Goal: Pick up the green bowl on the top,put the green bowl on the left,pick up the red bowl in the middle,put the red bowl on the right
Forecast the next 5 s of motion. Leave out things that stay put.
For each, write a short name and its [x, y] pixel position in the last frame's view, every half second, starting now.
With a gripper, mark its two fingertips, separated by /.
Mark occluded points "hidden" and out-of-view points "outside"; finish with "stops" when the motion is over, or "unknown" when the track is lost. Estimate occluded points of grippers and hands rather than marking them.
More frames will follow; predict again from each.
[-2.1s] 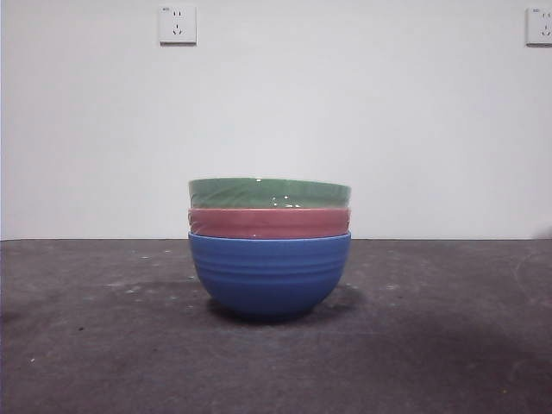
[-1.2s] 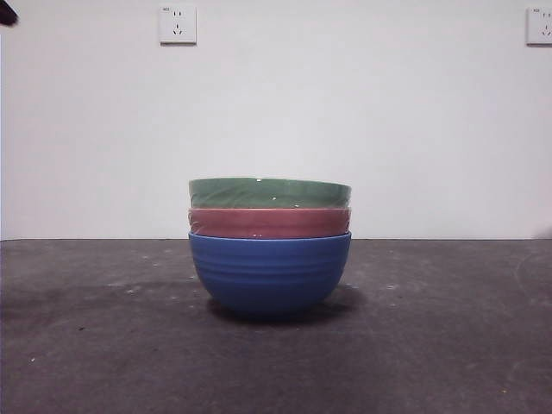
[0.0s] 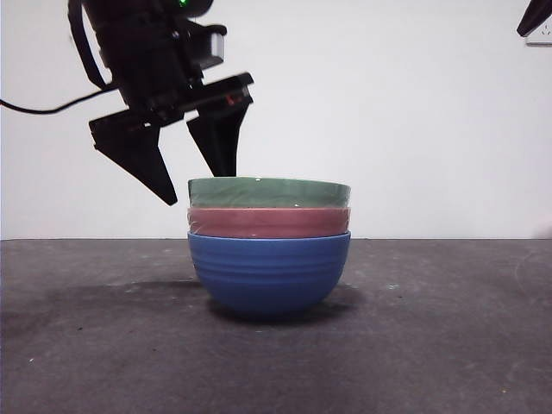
green bowl: [270, 222] [268, 220] [268, 174] [160, 106] [83, 228] [93, 272] stops
red bowl: [269, 249] [268, 249] [278, 250] [278, 250] [278, 250] [278, 250] [278, 250] [278, 250] [278, 250] [280, 228] [334, 136]
blue bowl: [269, 275] [268, 275] [278, 277] [278, 277] [278, 277] [278, 277] [278, 277] [278, 277] [278, 277] [289, 274] [309, 267]
left gripper: [173, 204]/[229, 191] [193, 201]/[202, 198] [197, 147]/[207, 148] [88, 70]/[100, 72] [7, 203]/[19, 204] [17, 243]/[40, 242] [3, 229]/[52, 226] outside outside outside outside
right gripper: [480, 0]/[520, 35] [481, 0]/[521, 36] [481, 0]/[521, 36] [481, 0]/[521, 36] [481, 0]/[521, 36] [478, 0]/[518, 35] [438, 32]/[481, 59] [341, 141]/[388, 153] [333, 221]/[365, 227] [345, 201]/[353, 202] [344, 143]/[353, 144]

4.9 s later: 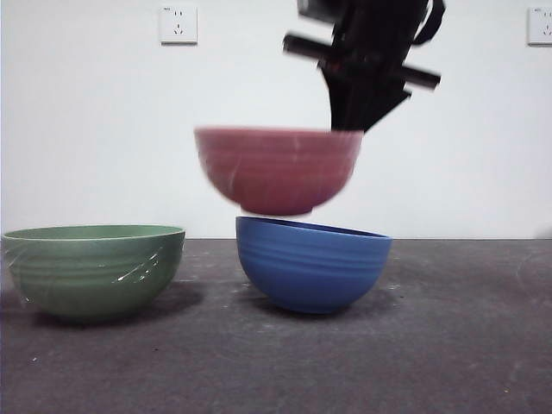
red bowl: [278, 170] [471, 56] [530, 218] [473, 267] [459, 271] stops
blue bowl: [312, 266] [301, 270] [301, 270] [298, 270] [286, 270] stops
right gripper: [344, 143]/[353, 144] outside outside [534, 240]/[549, 242] [490, 230]/[536, 236] outside outside outside outside outside outside

